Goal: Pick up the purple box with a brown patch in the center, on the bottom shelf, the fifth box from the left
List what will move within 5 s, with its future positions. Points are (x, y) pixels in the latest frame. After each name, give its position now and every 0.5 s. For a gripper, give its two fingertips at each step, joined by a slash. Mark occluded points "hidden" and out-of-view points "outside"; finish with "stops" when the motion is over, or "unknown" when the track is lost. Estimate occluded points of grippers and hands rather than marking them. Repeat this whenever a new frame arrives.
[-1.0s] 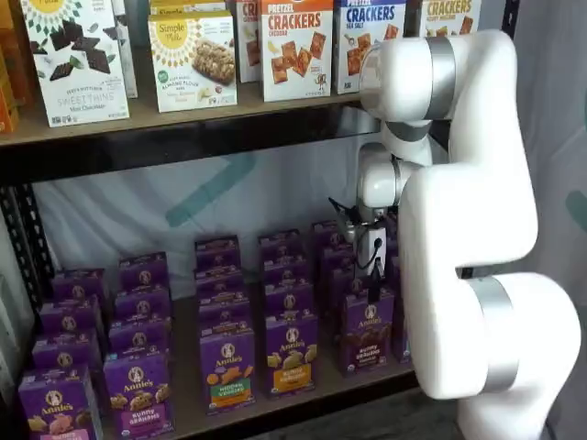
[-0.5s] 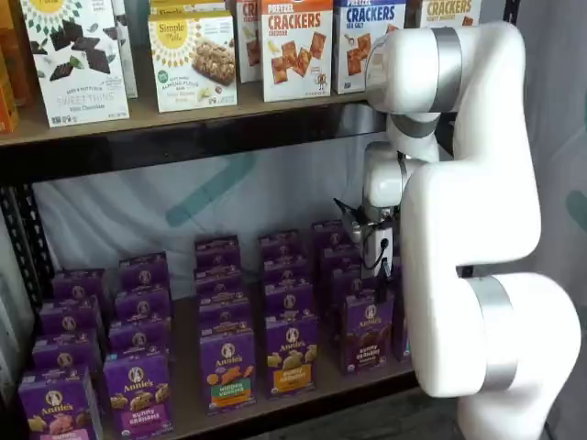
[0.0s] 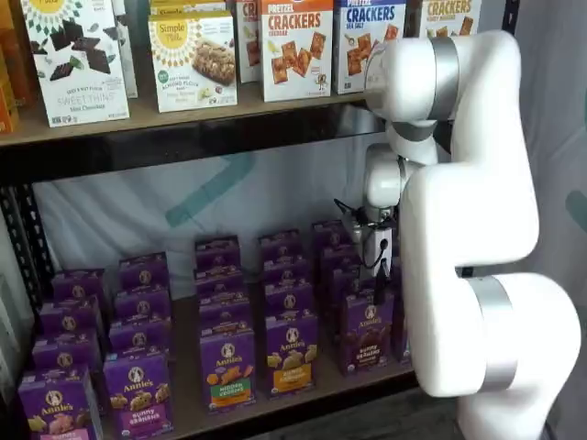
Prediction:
gripper: (379, 303)/(370, 286) (374, 308)/(365, 291) (373, 313)/(364, 296) (373, 315)/(365, 298) (375, 318)/(366, 301) (376, 321)/(367, 304) (376, 322)/(367, 304) (374, 321)/(368, 308) stops

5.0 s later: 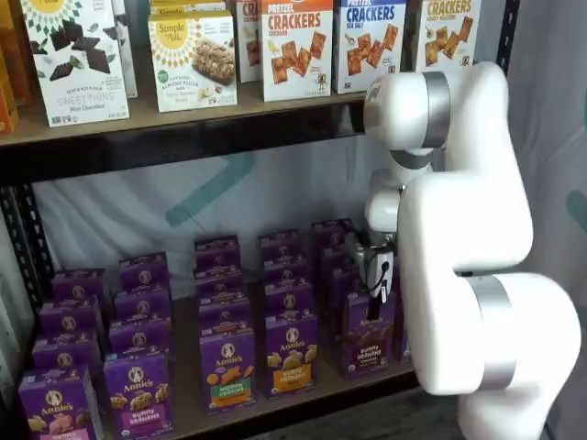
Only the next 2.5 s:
purple chocolate Bunny Grahams box: (369, 335) (371, 338) (368, 355) (363, 375) (362, 378) (359, 367)
gripper: (372, 319)/(370, 312) (376, 324)/(373, 316) (373, 339)/(370, 331) (368, 357)/(365, 348) (367, 359)/(364, 351) (366, 349)/(363, 341)

